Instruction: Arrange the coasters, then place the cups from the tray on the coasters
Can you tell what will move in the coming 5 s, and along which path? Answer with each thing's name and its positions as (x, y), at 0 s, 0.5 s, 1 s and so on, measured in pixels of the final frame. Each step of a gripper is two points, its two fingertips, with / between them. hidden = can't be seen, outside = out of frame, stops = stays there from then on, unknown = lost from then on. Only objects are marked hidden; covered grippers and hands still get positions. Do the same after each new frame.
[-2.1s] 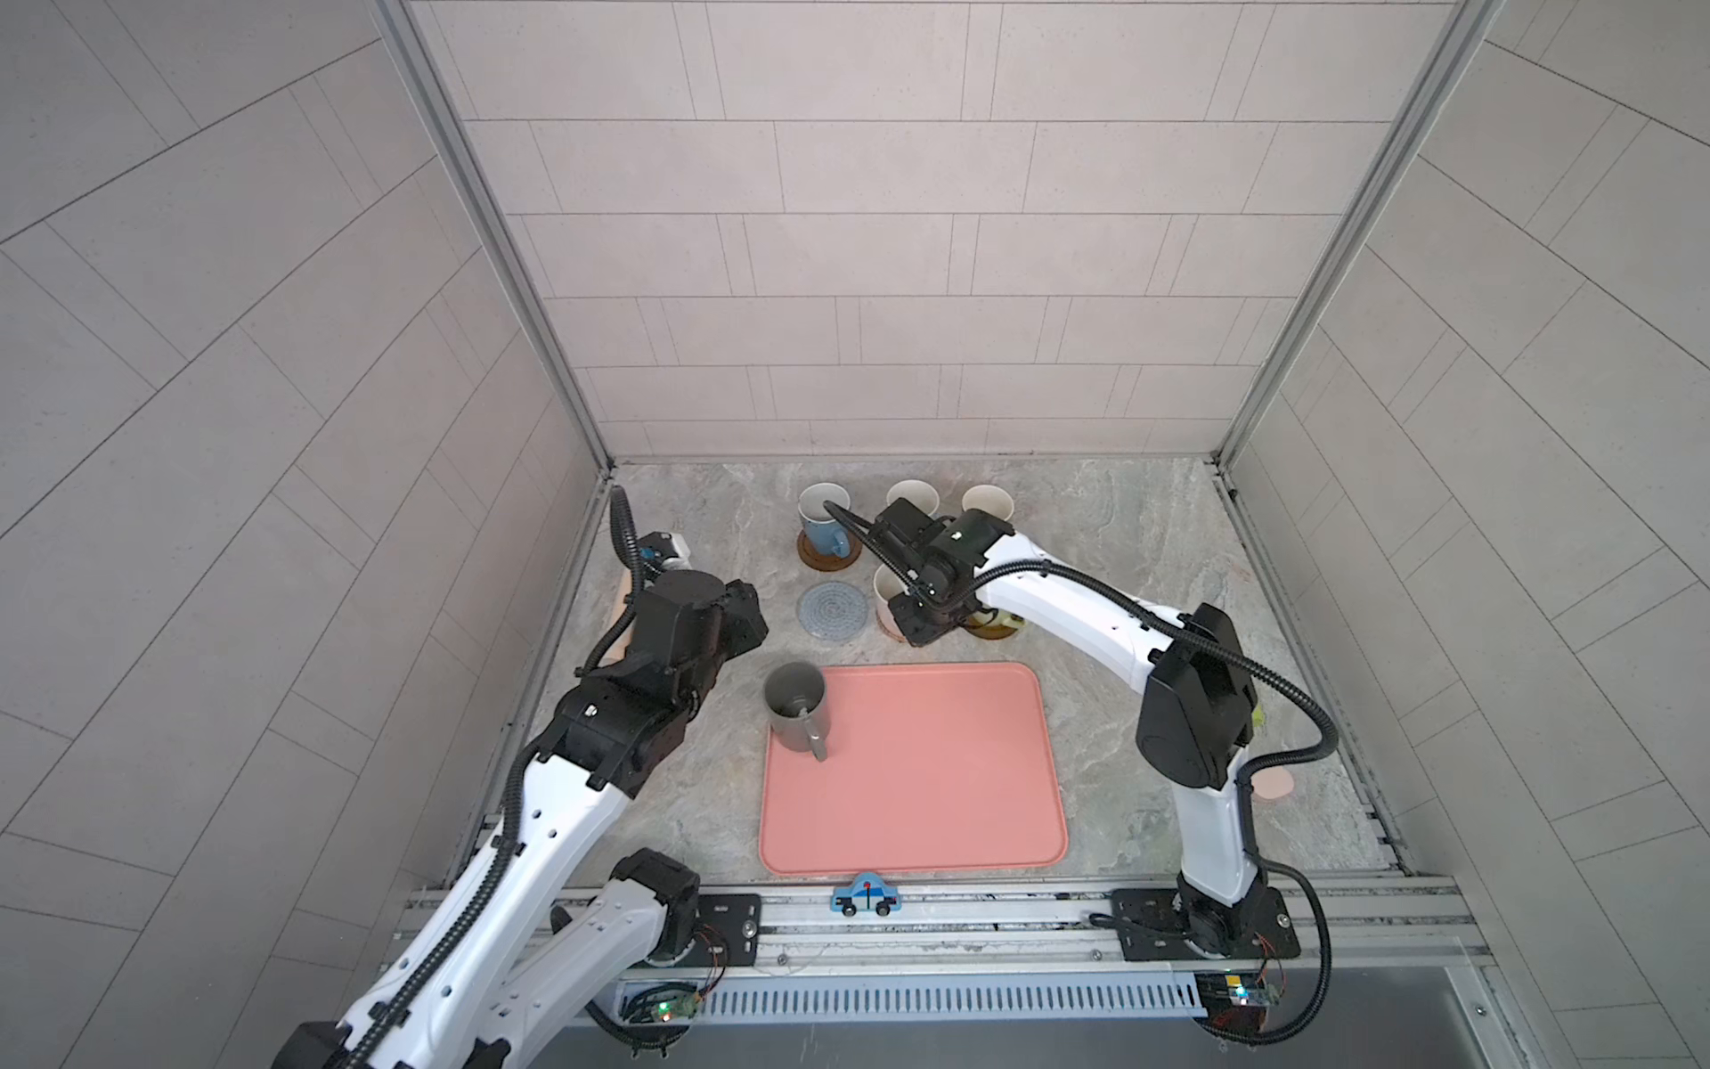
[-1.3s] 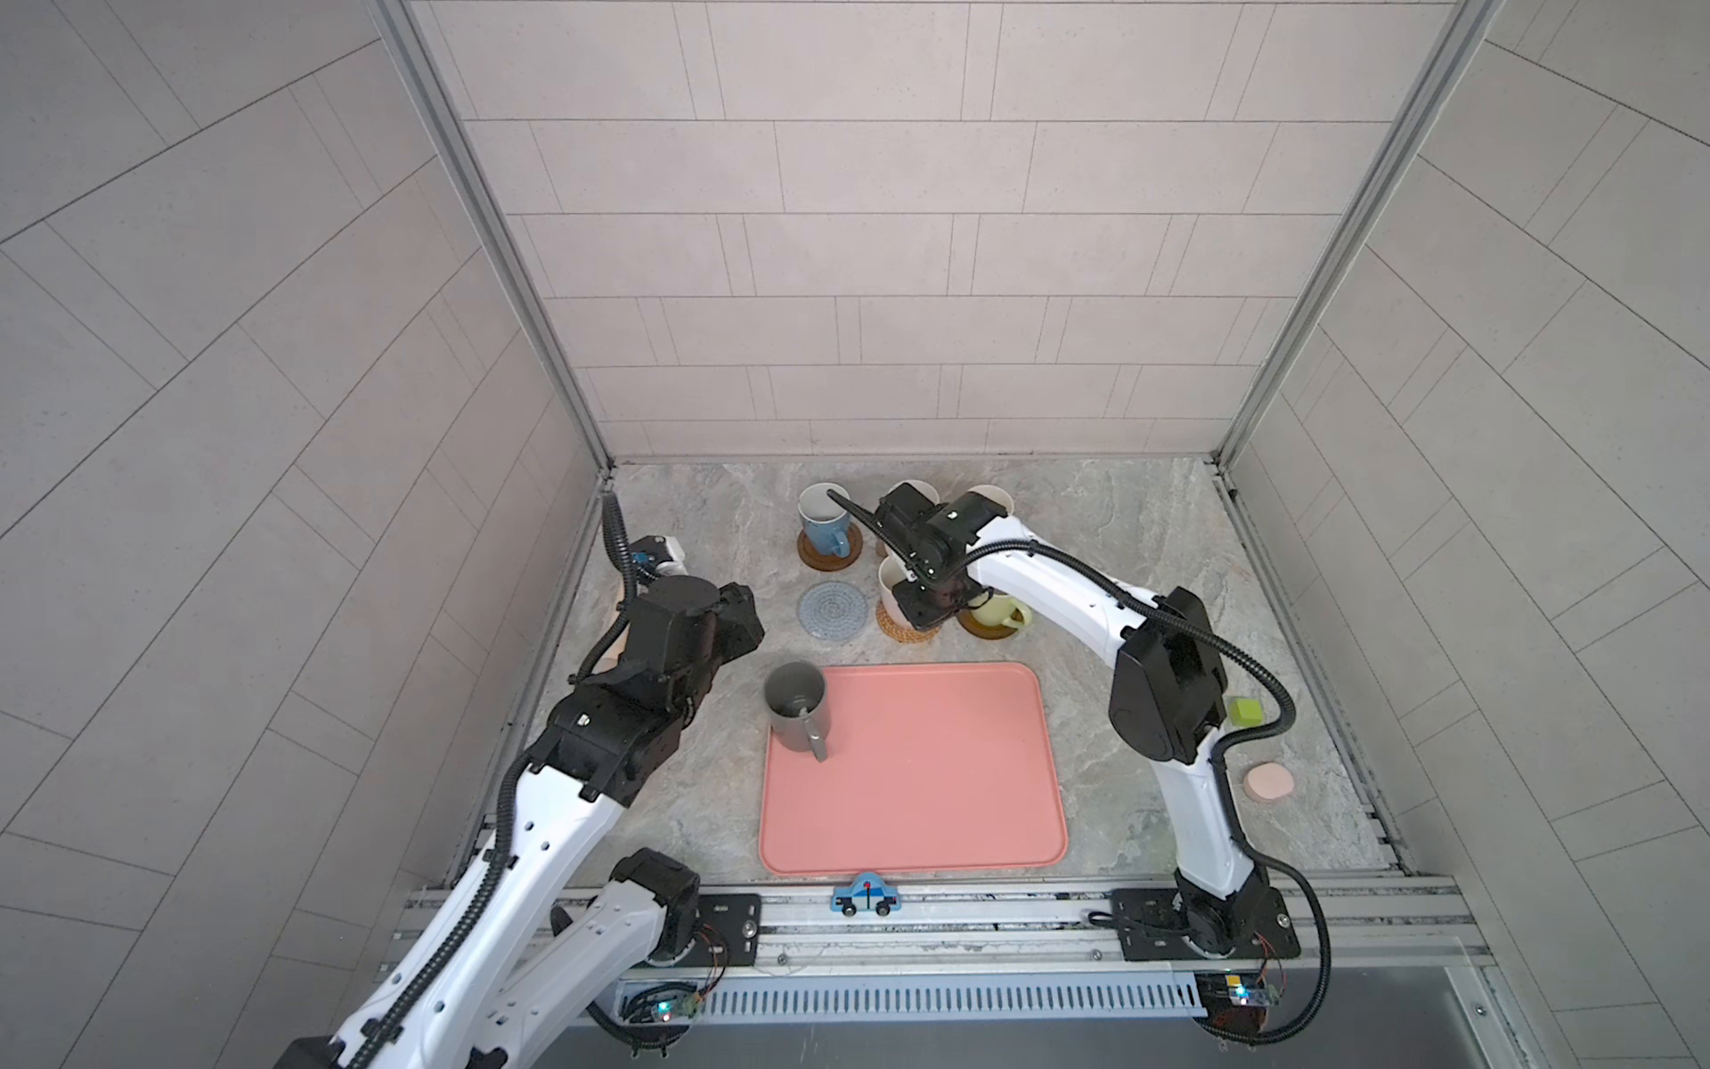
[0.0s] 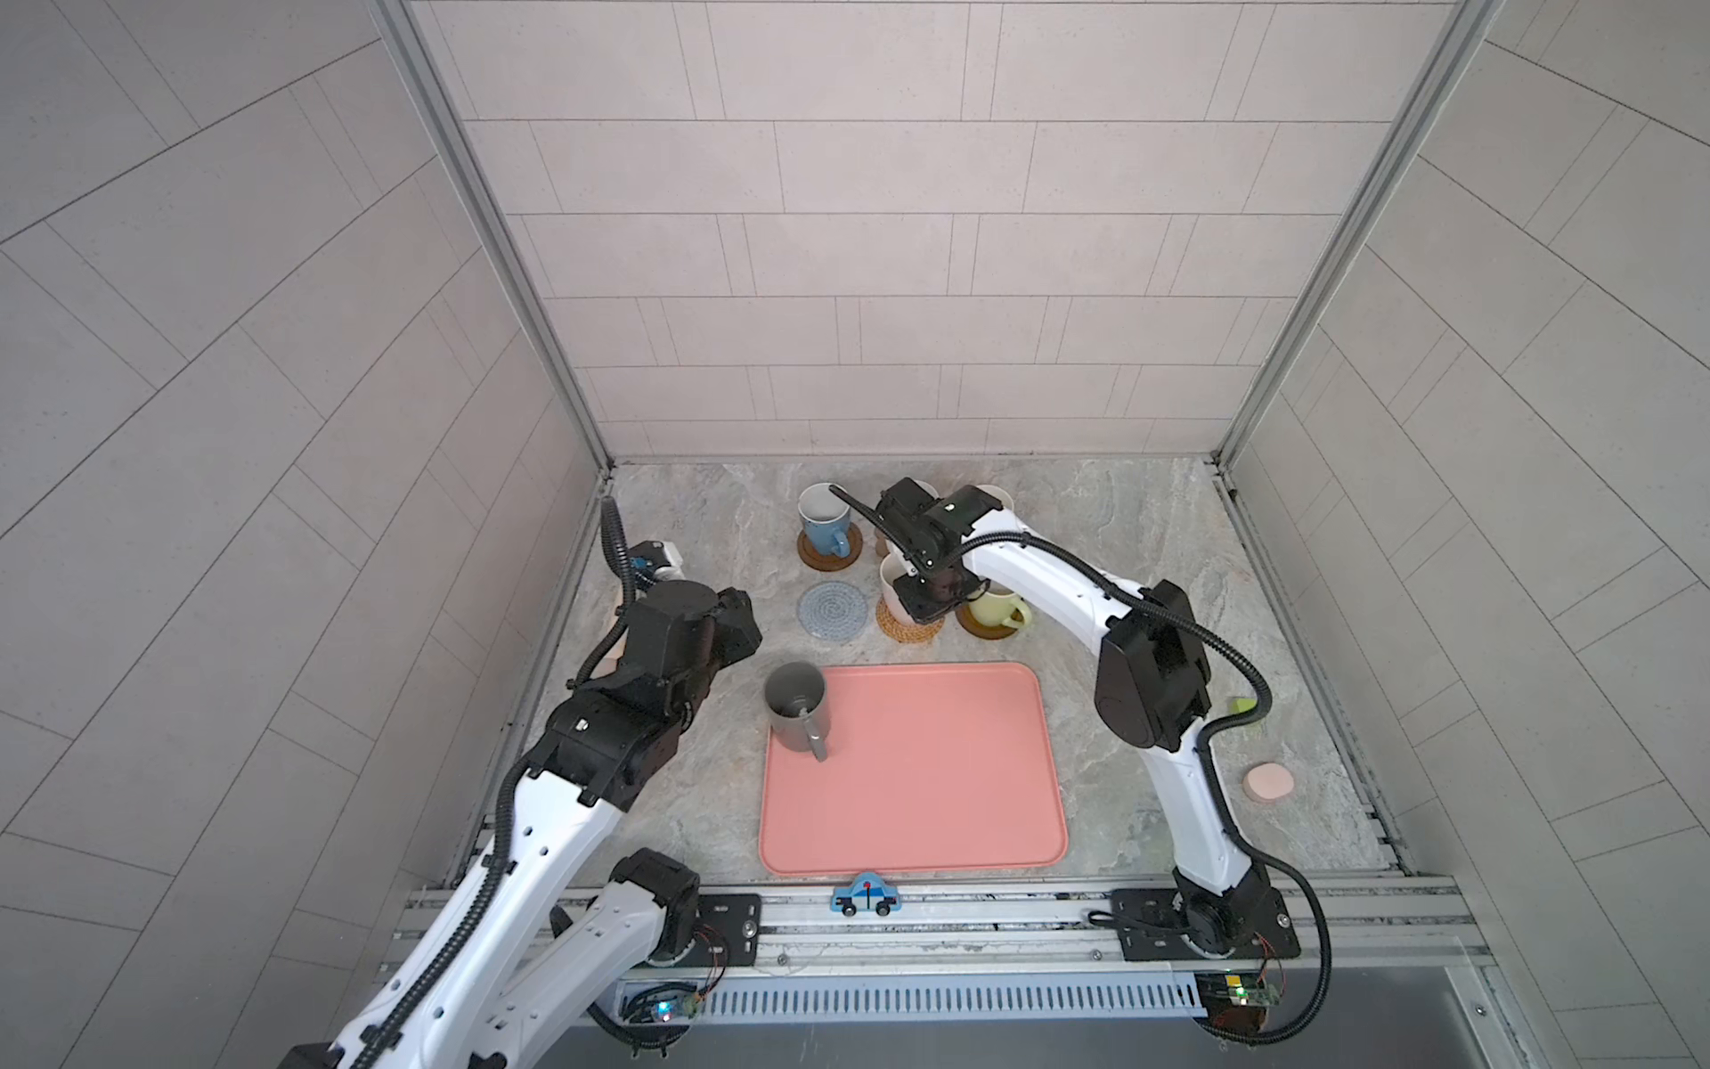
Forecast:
left gripper: (676, 617)/(724, 623) (674, 618)/(722, 624) (671, 621)/(719, 626) (671, 623)/(719, 628) (671, 623)/(719, 628) (670, 623)/(718, 628) (668, 623)/(716, 628) (665, 624)/(713, 630) (653, 630)/(701, 637) (639, 641)/(686, 650) (628, 655)/(671, 665)
right gripper: (914, 583)/(924, 593) (915, 586)/(926, 597) (916, 587)/(928, 600) (914, 585)/(931, 601) (915, 580)/(937, 599) (924, 567)/(945, 586) (928, 568)/(950, 587) (889, 624)/(910, 643) (839, 681)/(860, 700) (815, 703)/(836, 722) (802, 712)/(823, 730)

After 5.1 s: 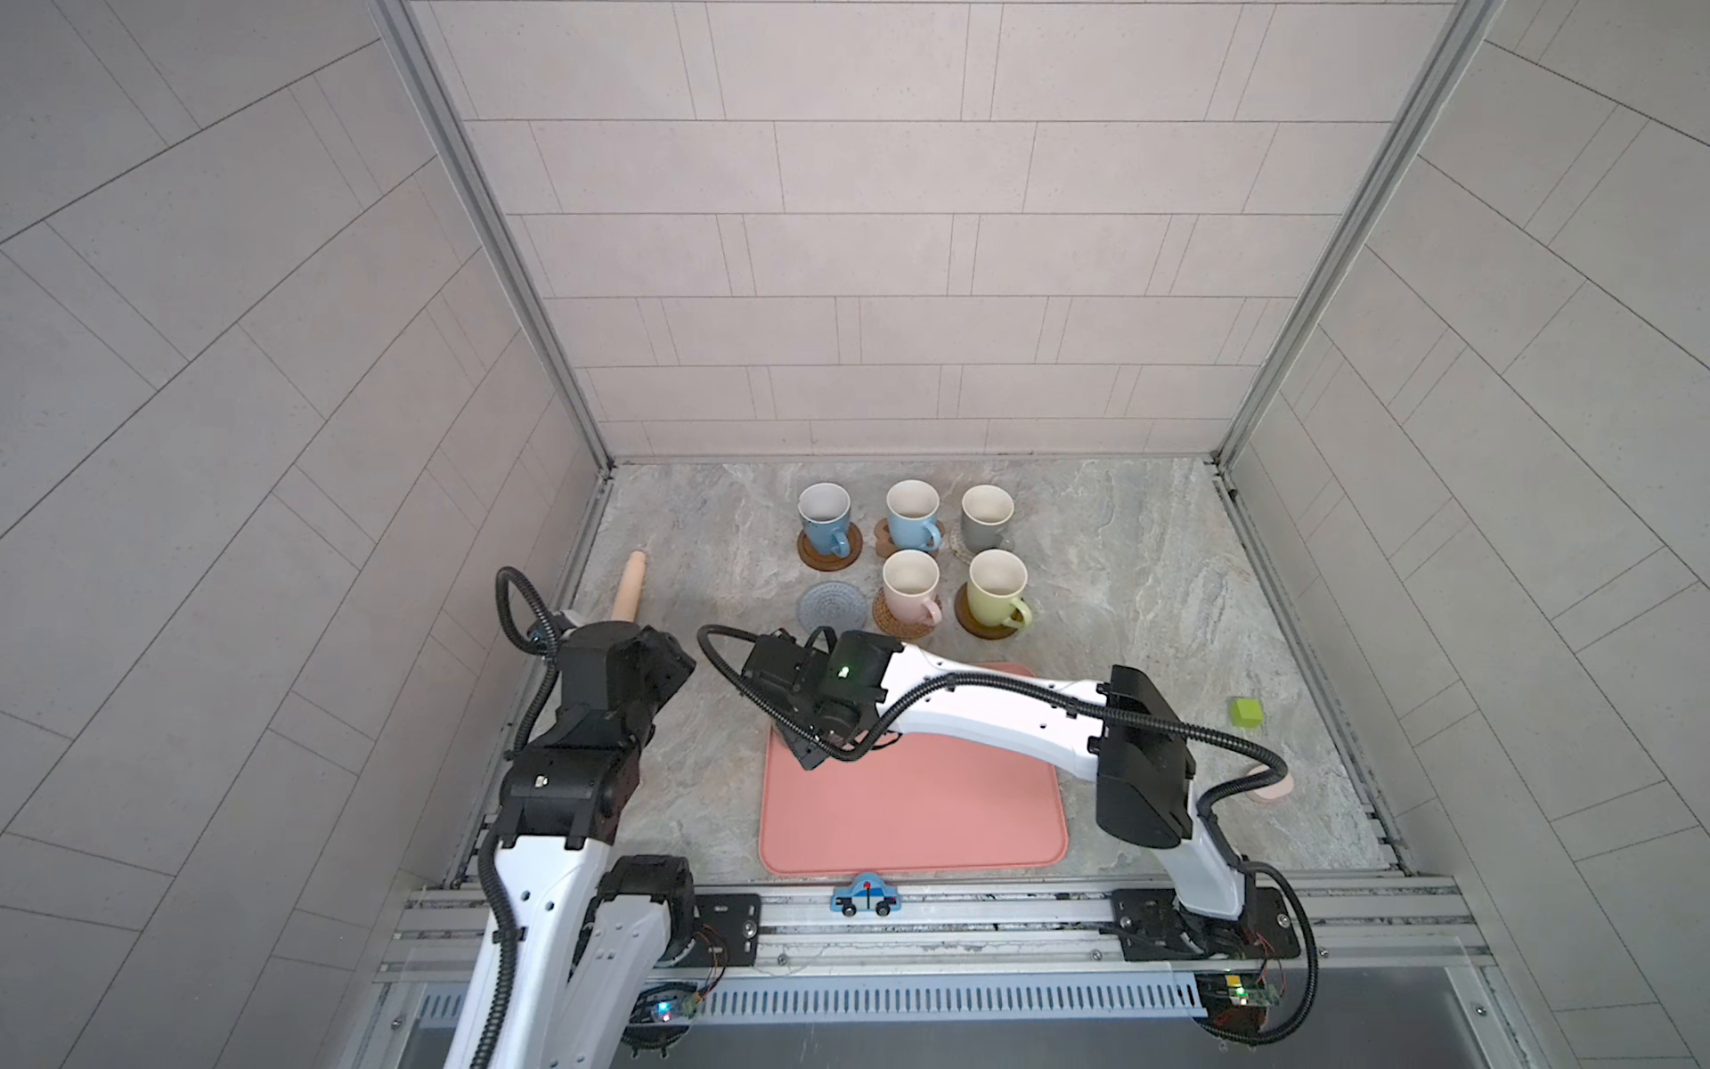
right gripper: (799, 714)/(820, 732) (799, 710)/(819, 727) (800, 708)/(815, 722) (802, 708)/(812, 719) (806, 703)/(817, 714) (814, 693)/(825, 704) (818, 690)/(828, 700) (815, 679)/(826, 690) (821, 650)/(832, 661) (829, 618)/(840, 629) (830, 607)/(841, 618)

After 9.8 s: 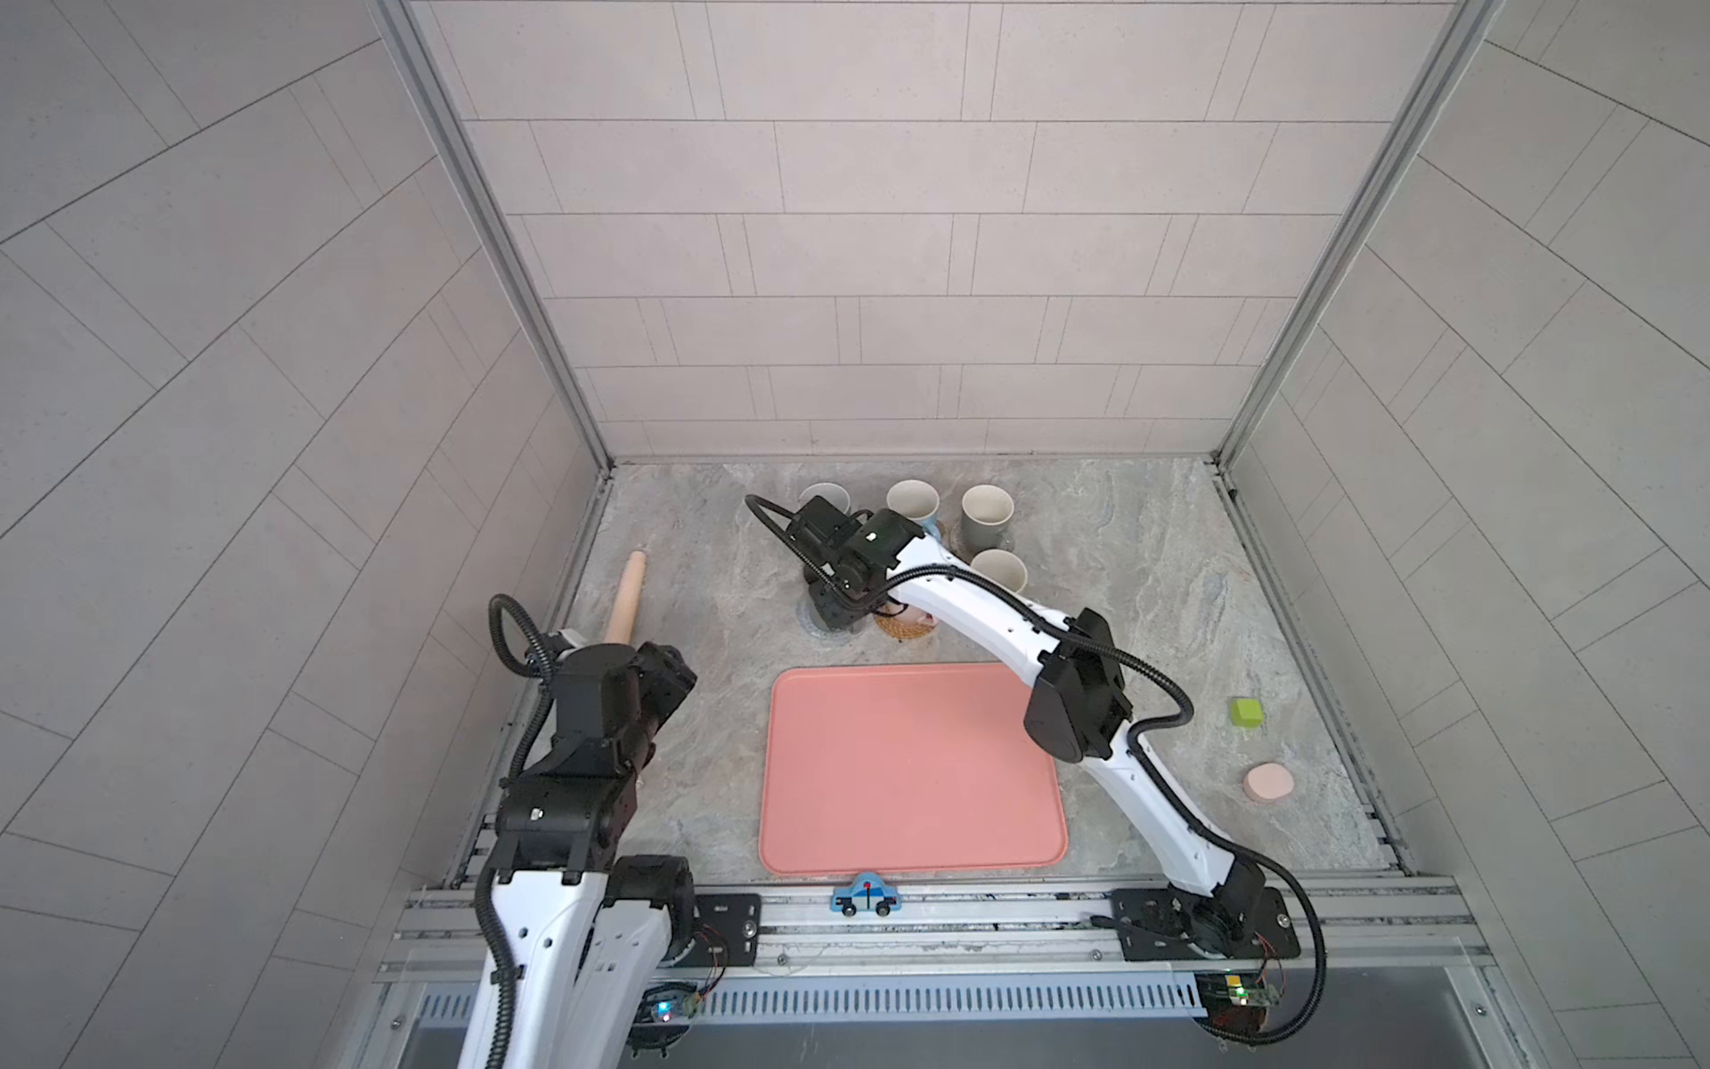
left gripper: (625, 668)/(668, 679) (625, 668)/(668, 679) (625, 663)/(668, 673) (626, 650)/(668, 660) (631, 639)/(671, 647) (647, 639)/(679, 641) (660, 649)/(681, 649) (673, 641)/(688, 641) (683, 633)/(694, 633) (687, 624)/(698, 624) (689, 620)/(700, 620)
right gripper: (831, 588)/(850, 604) (834, 585)/(852, 601) (864, 549)/(884, 564) (967, 538)/(993, 547) (1127, 569)/(1165, 569) (1178, 633)/(1210, 636) (1178, 660)/(1200, 663) (1172, 638)/(1186, 641) (1164, 624)/(1175, 626) (1156, 619)/(1166, 622) (1152, 617)/(1162, 620)

